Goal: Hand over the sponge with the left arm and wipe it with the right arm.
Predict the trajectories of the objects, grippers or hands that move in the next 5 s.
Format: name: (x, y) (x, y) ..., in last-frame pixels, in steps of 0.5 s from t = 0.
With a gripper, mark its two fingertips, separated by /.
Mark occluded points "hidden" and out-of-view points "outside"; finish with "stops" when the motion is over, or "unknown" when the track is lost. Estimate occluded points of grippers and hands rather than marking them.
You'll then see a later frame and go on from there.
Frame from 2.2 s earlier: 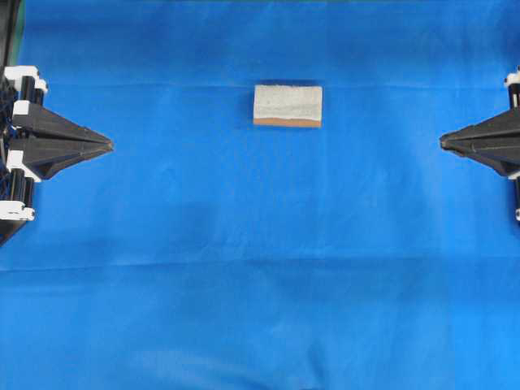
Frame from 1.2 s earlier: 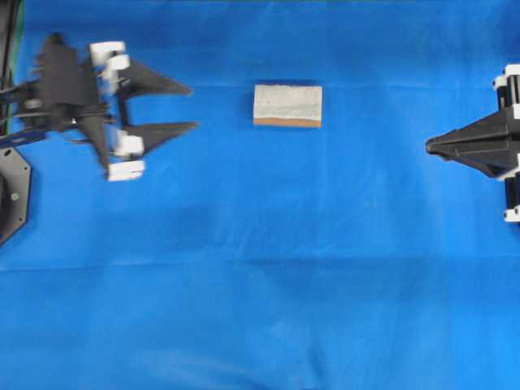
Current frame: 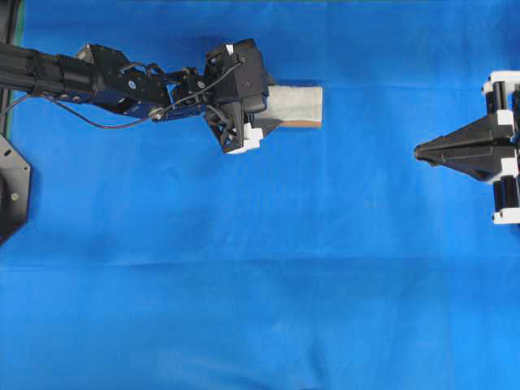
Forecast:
grey and orange sponge: (288, 106) (290, 119) (292, 131) (293, 148) (292, 166) (291, 166) (289, 166) stops
robot's left gripper: (273, 76)/(283, 126) (274, 91)/(279, 114) (277, 98)/(282, 123) (280, 145)/(283, 172) (280, 147)/(283, 173) (279, 147)/(282, 174) (278, 147)/(281, 174) (277, 150)/(279, 174) (278, 152)/(280, 172) (263, 139)/(265, 195) (211, 132)/(211, 191)
robot's right gripper: (422, 163)/(421, 145) (420, 164)/(419, 146) (417, 161)/(416, 142) (406, 162)/(405, 144) (366, 175)/(366, 141) (309, 193)/(310, 133) (302, 189)/(305, 131) (296, 194)/(300, 138) (298, 177)/(299, 155) (301, 177)/(301, 155) (306, 177)/(306, 155)

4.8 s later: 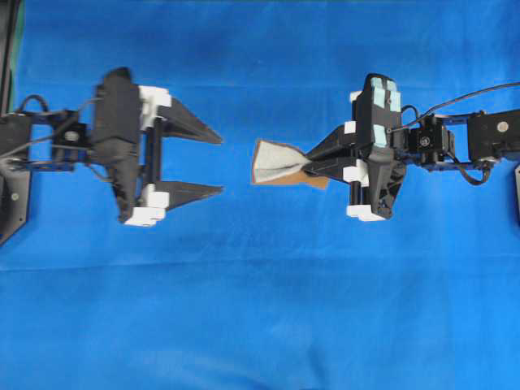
grey and orange sponge: (288, 164) (284, 174) (278, 185) (284, 145) (289, 119) (282, 193) (289, 210) (292, 151) (287, 152) (281, 209) (285, 175)
robot's left gripper: (222, 136)/(223, 194) (211, 132)/(211, 191) stops
robot's right gripper: (306, 177)/(306, 154) (299, 185)/(300, 163) (290, 199)/(291, 180) (294, 159)/(297, 140) (302, 125)/(307, 107) (302, 217)/(302, 197) (304, 218)/(303, 198) (308, 130)/(312, 112) (301, 180)/(303, 161) (301, 247)/(300, 227) (300, 180)/(302, 162)

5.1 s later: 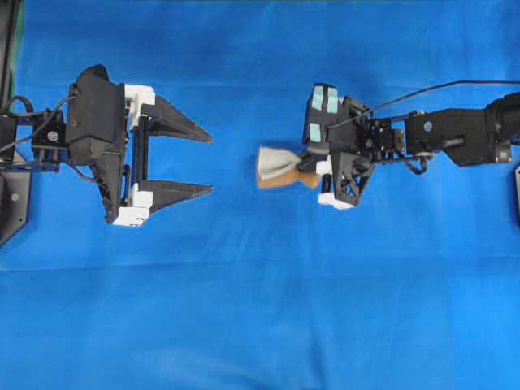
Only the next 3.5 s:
robot's left gripper: (210, 133)/(210, 192) (211, 133)/(210, 192) (210, 133)/(210, 192) (211, 133)/(211, 191) (210, 133)/(210, 192) (210, 134)/(210, 192) (209, 134)/(209, 192) (165, 125)/(162, 186)
robot's right gripper: (301, 168)/(304, 150) (300, 167)/(303, 148) (296, 178)/(300, 145) (296, 189)/(302, 141) (304, 172)/(309, 117) (325, 166)/(331, 105) (327, 167)/(332, 106) (394, 154)/(401, 88)

